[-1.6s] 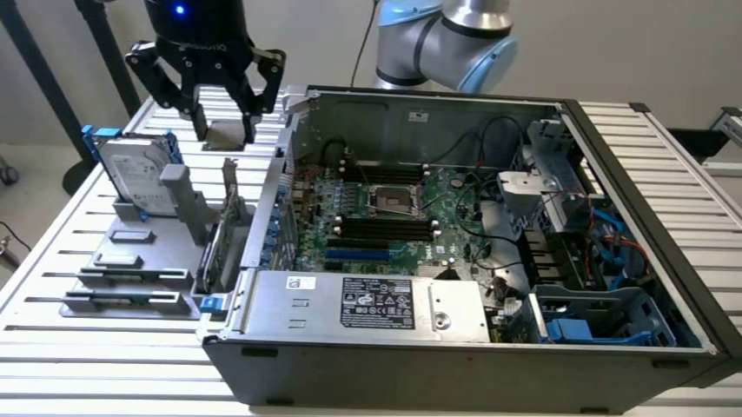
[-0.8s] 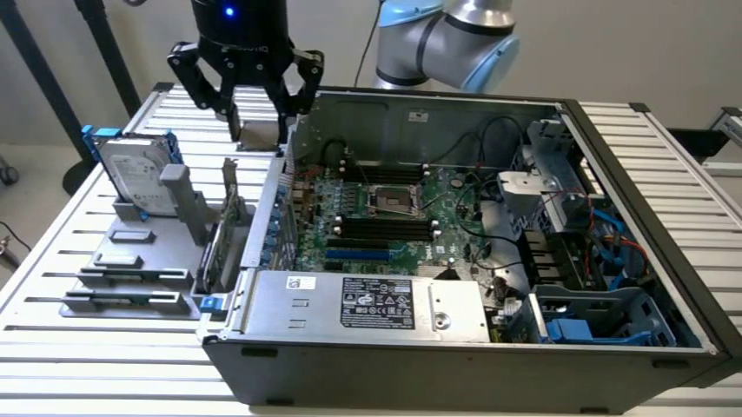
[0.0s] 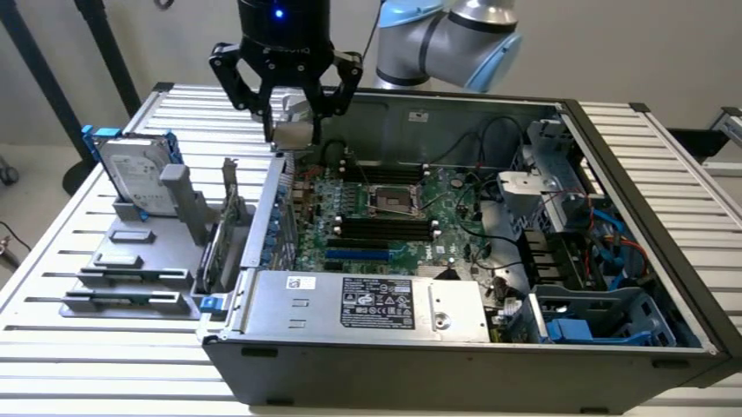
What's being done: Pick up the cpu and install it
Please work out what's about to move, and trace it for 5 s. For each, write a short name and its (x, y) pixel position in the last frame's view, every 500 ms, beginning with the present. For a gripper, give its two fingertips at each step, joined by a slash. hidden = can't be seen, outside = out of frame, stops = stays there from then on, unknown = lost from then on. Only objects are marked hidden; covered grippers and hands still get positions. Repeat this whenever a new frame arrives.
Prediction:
silver square CPU: (292, 136) (312, 138) (331, 141) (351, 143) (363, 146) (371, 149) (378, 152) (379, 153) (382, 155) (385, 157) (389, 159)
gripper: (312, 140)/(272, 138) (332, 140)/(292, 139) (352, 143)/(314, 142) (369, 147)/(332, 146) (382, 151)/(346, 149) (390, 154)/(355, 153) (394, 157)/(359, 156) (396, 158)/(362, 156) (398, 159)/(365, 157) (400, 161)/(368, 159) (403, 163)/(372, 162)

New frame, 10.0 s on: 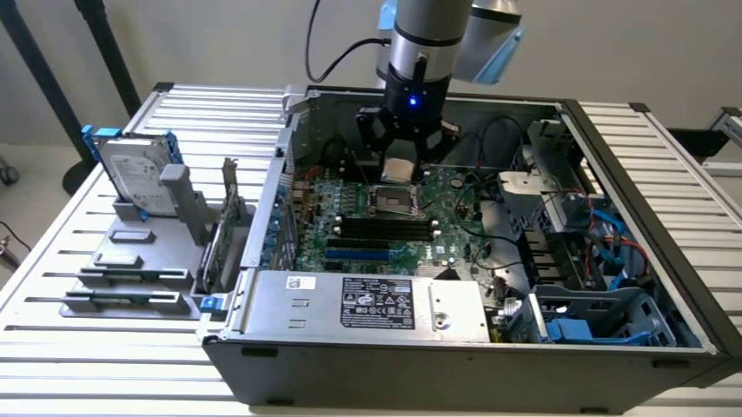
gripper: (412, 175)/(383, 170) (413, 177)/(384, 169) (413, 178)/(386, 169) (414, 179)/(387, 169) (414, 181)/(389, 168) (414, 182)/(390, 169) (414, 184)/(392, 169) (414, 187)/(393, 171) (414, 190)/(395, 173) stops

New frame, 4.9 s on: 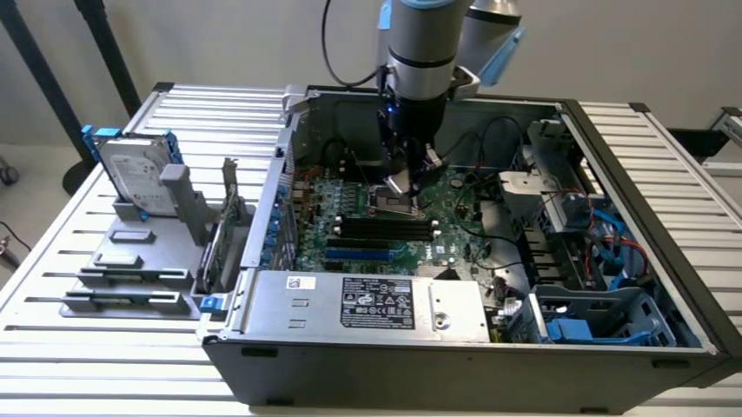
gripper: (412, 193)/(397, 175) (411, 195)/(397, 175) (409, 196)/(397, 176) (408, 199)/(399, 178) (407, 201)/(400, 180) (405, 202)/(400, 181) (402, 203)/(399, 182) (397, 203)/(395, 182) stops

